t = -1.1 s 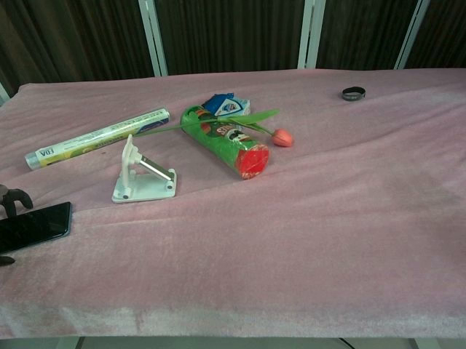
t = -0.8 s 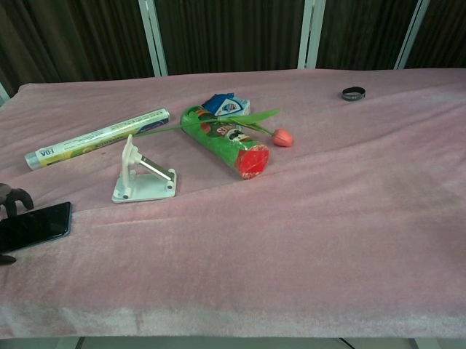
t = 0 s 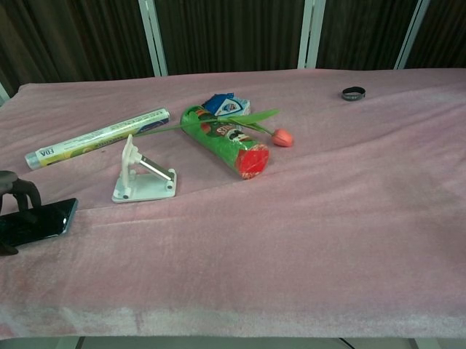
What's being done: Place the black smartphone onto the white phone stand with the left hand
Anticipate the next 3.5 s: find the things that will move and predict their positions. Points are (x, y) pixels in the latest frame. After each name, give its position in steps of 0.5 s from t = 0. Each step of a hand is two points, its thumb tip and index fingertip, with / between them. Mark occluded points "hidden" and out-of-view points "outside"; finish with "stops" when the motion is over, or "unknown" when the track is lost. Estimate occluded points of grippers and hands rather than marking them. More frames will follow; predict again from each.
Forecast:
black smartphone: (34, 225) (40, 178) (71, 106) (113, 114) (125, 132) (129, 140) (129, 144) (127, 144)
left robot hand: (17, 252)/(37, 207) (36, 205)/(55, 164) (78, 133)/(87, 91) (117, 136)/(126, 100) (127, 150)/(134, 117) (132, 158)/(137, 125) (134, 166)/(139, 129) (133, 171)/(140, 127)

